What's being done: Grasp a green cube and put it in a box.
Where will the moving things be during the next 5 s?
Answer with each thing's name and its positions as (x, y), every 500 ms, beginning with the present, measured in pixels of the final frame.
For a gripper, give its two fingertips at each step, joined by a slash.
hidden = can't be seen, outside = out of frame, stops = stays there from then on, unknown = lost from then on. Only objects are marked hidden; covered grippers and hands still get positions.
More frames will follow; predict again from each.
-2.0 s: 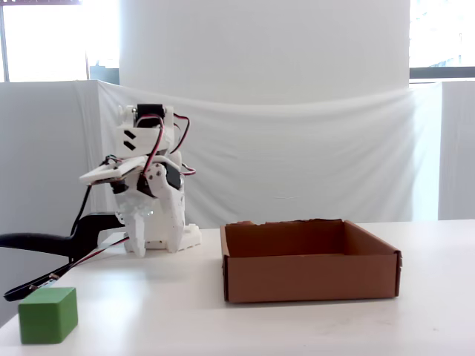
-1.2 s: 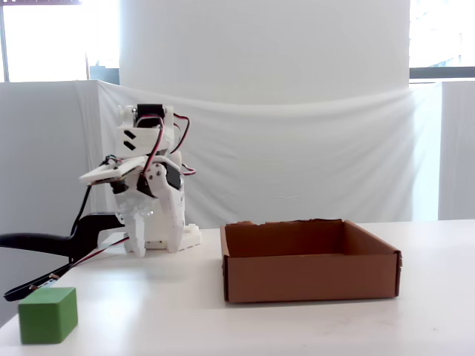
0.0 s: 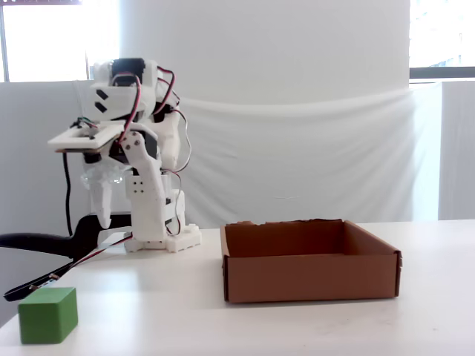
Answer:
green cube: (48, 315) (48, 315) (48, 315) (48, 315) (47, 315) (48, 314) (75, 287) (140, 231) (230, 205) (288, 254) (298, 268)
white gripper: (105, 227)/(159, 230) (50, 237)/(110, 240) (24, 276)/(88, 280) (19, 303)/(86, 306) (23, 321)/(79, 326) (26, 328)/(72, 333) (54, 301)/(99, 305) (120, 245)/(164, 245) (212, 220)/(254, 214) (243, 243)/(281, 237) (244, 252)/(283, 247)

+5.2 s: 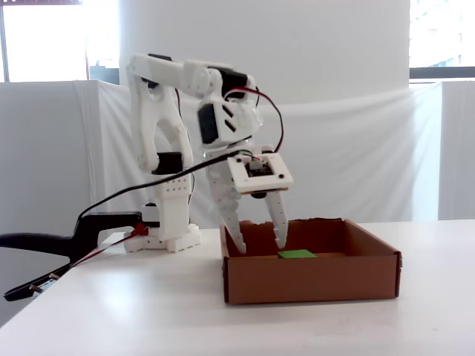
white gripper: (243, 253)/(282, 248) (189, 250)/(227, 246) (144, 251)/(181, 249) (137, 259)/(173, 258) (137, 257)/(173, 255) (140, 257)/(175, 253) stops

